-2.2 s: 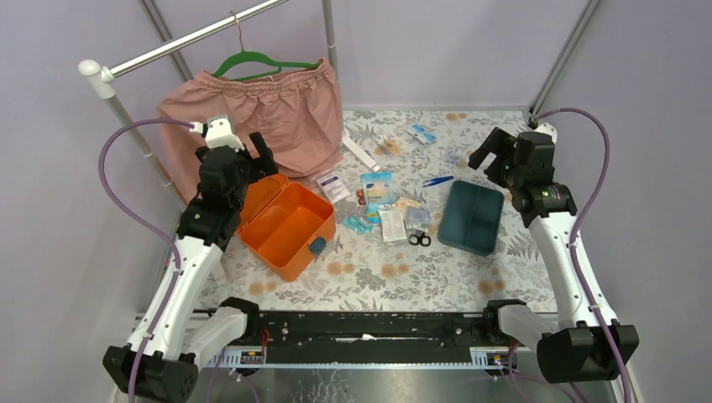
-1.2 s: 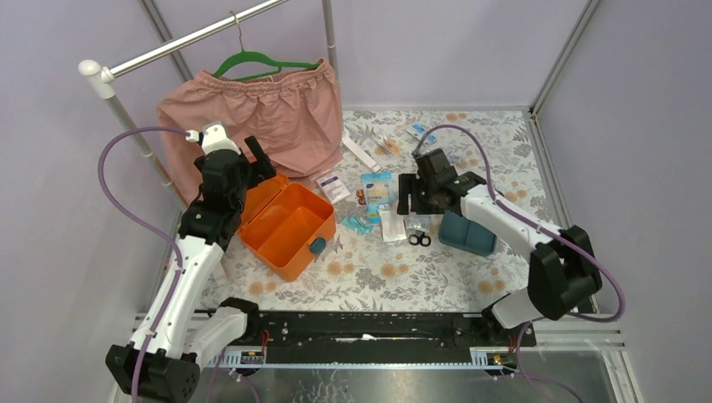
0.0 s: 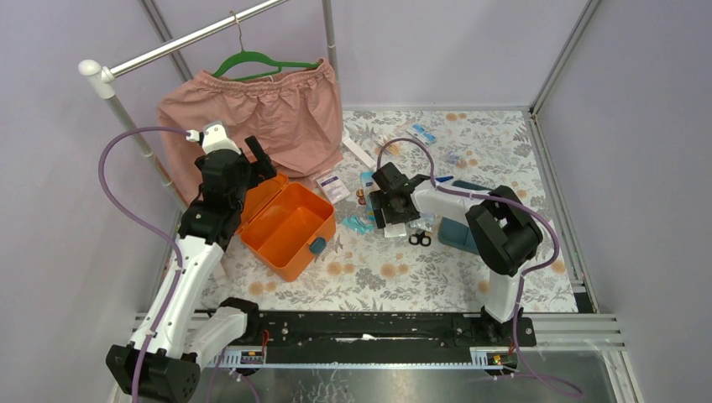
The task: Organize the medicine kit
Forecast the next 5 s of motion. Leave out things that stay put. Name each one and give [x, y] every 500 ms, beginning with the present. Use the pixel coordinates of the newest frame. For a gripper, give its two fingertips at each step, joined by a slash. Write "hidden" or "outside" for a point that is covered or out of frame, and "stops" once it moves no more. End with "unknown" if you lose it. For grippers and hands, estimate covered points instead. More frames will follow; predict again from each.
orange medicine box: [285, 226] [285, 226] [285, 226] [285, 226] [285, 226] [287, 223] [292, 218] [296, 214] stops
white gauze packet: [394, 223] [389, 221] [364, 213] [304, 230] [281, 249] [288, 246] [300, 241] [309, 237] stops
robot's right gripper: [381, 226]/[404, 221] [379, 224]/[396, 221] [354, 204]/[371, 203] [283, 212]/[301, 212] [282, 222]/[307, 219] [292, 190]/[320, 183] [314, 193]/[341, 182] [358, 180]/[383, 175] [376, 181]/[394, 179] [379, 189]/[393, 188] [384, 187]/[385, 187]

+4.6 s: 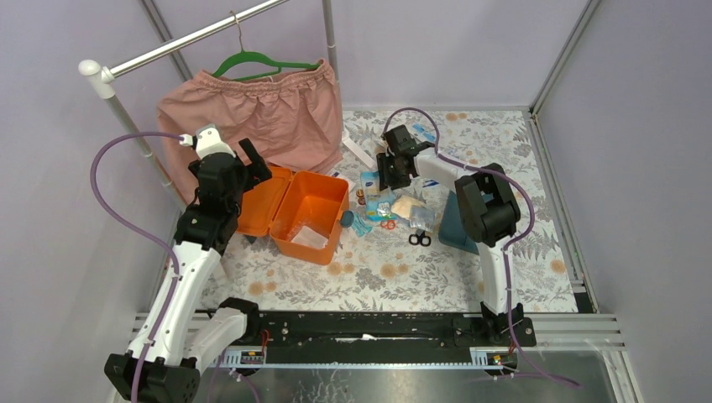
large blue printed pouch: [378, 197] [382, 184] [385, 172] [344, 189] [317, 208] [316, 222] stops
clear bag of wipes: [422, 219] [425, 218] [428, 217] [428, 217] [428, 217] [428, 217] [428, 217] [427, 218] [402, 210] [371, 199] [339, 188]
robot's right gripper: [380, 189]/[391, 188] [385, 187]/[385, 187] [393, 160]/[393, 160] [352, 177]/[352, 177] [319, 191]/[323, 192] [347, 179]/[359, 182] [406, 202]/[425, 204] [412, 217]/[430, 216] [421, 218]/[427, 218] [423, 210]/[423, 210] [353, 185]/[353, 185]

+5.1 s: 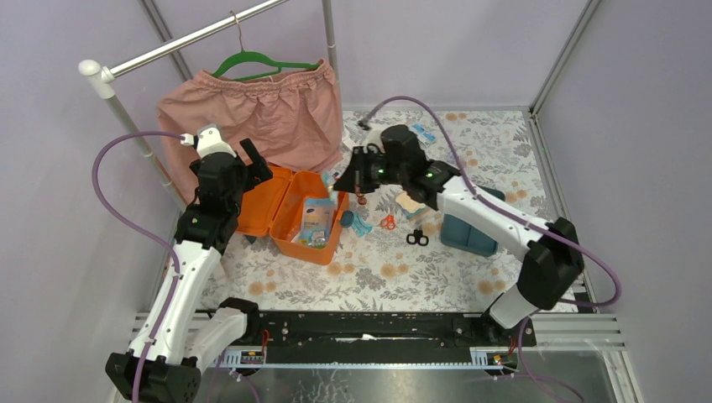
clear bag of wipes: [330, 185] [302, 210] [300, 228] [299, 236] stops
bag of beige bandages: [411, 203] [411, 203] [411, 203] [411, 203] [411, 203] [411, 203] [411, 203] [411, 203] [409, 202] [409, 201] [438, 193]
robot's left gripper: [230, 172]/[262, 158] [230, 172]/[262, 158] [230, 172]/[262, 158] [229, 172]/[262, 158] [229, 173]/[261, 157] [238, 172]/[269, 157] [244, 175]/[276, 162] [247, 176]/[278, 163] [249, 176]/[281, 163] [249, 176]/[281, 163] [240, 166]/[272, 152]
robot's right gripper: [333, 187]/[333, 187] [302, 207]/[303, 207] [302, 210]/[306, 208] [378, 174]/[386, 173] [414, 195]/[431, 197] [421, 193]/[440, 195] [423, 200]/[440, 198] [423, 203]/[439, 202] [421, 211]/[431, 212] [425, 215]/[425, 215] [427, 188]/[427, 188]

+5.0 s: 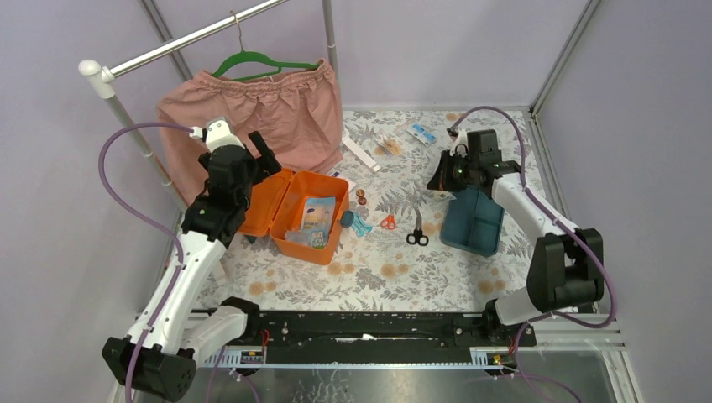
bag of beige bandages: [441, 193] [390, 168] [338, 181] [318, 204] [321, 210] stops
small clear packet: hidden hidden [454, 157] [454, 157] [454, 157] hidden [454, 157] [454, 157] [454, 157] [450, 154] [425, 145]
robot's right gripper: [428, 186]/[428, 186] [397, 167]/[397, 167] [341, 178]/[341, 178] [310, 197]/[312, 196] [322, 201]/[330, 196] [411, 150]/[424, 150] [444, 147]/[464, 149] [441, 144]/[457, 139] [441, 152]/[455, 147] [447, 151]/[447, 151] [438, 140]/[438, 140]

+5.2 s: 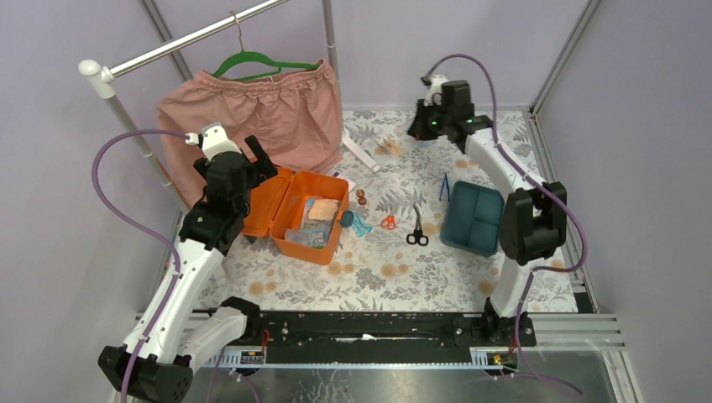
small clear packet: [413, 140] [326, 184] [315, 208] [313, 219] stops
bag of cotton swabs: [389, 145] hidden [389, 145] [389, 145] hidden [389, 145] [389, 145] [389, 145] [391, 145] [398, 157] [402, 168]
robot's right gripper: [407, 131]/[407, 131] [314, 174]/[314, 174] [300, 203]/[301, 202] [299, 201]/[302, 198] [349, 152]/[353, 151] [390, 130]/[398, 128] [395, 142]/[408, 138] [397, 152]/[410, 147] [403, 150]/[408, 148] [409, 164]/[409, 164] [411, 169]/[411, 169]

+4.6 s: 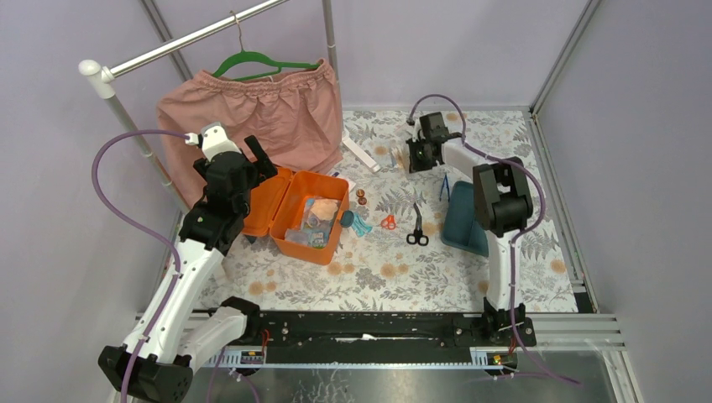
bag of cotton swabs: [399, 159] [402, 170] [405, 196] [409, 215] [411, 215] [411, 215] [411, 214] [411, 214] [410, 211] [404, 211] [401, 212]
robot's right gripper: [410, 170]/[410, 170] [411, 168]/[411, 168] [404, 161]/[404, 161] [397, 157]/[406, 156] [410, 203]/[428, 201] [418, 219]/[434, 218] [420, 224]/[432, 225] [425, 226]/[425, 226] [423, 210]/[423, 210] [416, 211]/[416, 211] [411, 220]/[413, 220]

